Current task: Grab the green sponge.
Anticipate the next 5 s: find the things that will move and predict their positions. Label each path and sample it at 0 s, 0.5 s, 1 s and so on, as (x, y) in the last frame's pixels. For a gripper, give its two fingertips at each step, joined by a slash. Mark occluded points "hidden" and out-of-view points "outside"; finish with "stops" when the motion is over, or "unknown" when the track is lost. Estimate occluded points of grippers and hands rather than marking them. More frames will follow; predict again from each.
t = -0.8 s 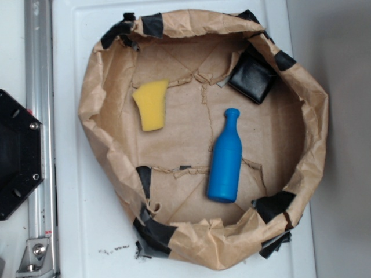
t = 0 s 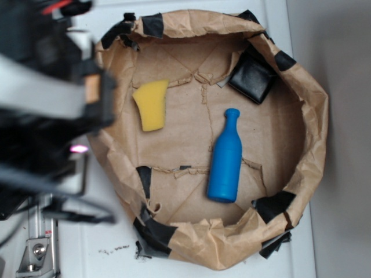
black robot gripper: (72, 174)/(78, 64) (127, 145)/(146, 76) (145, 138)/(168, 78) (146, 137)/(171, 76) (150, 132)/(179, 77) (143, 129)/(175, 78) (128, 129)/(159, 80) (121, 132)/(145, 84) (138, 131)/(158, 82) (160, 135)/(175, 78) (175, 139)/(187, 75)

